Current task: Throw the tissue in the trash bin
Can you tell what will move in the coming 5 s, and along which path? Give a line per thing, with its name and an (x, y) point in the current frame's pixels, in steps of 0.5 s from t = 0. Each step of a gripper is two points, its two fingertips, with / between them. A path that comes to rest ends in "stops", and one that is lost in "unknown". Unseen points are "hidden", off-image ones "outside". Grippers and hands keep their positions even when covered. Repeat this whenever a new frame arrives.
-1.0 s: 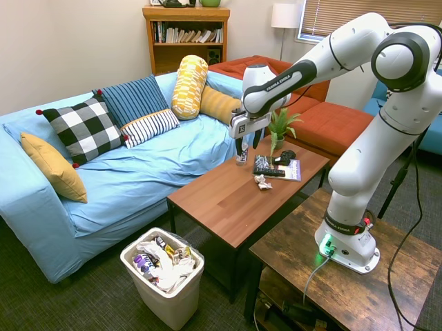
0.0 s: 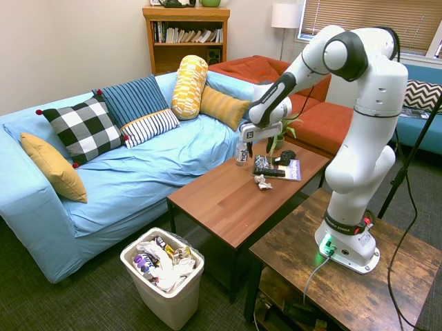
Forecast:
crumpled white tissue: (262, 182) (262, 182) (262, 182) (263, 182) (263, 182) (262, 181) (255, 175) (220, 176) (189, 188) (177, 207) (165, 226)
robot gripper: (251, 157)/(267, 153) (253, 167)/(269, 162) (254, 176)/(270, 171) (255, 183)/(270, 178) (256, 184)/(267, 180) (255, 184)/(264, 181) (249, 178)/(255, 175) (214, 178)/(218, 175) (181, 190)/(187, 185) (169, 209)/(177, 202) (157, 228)/(167, 219)

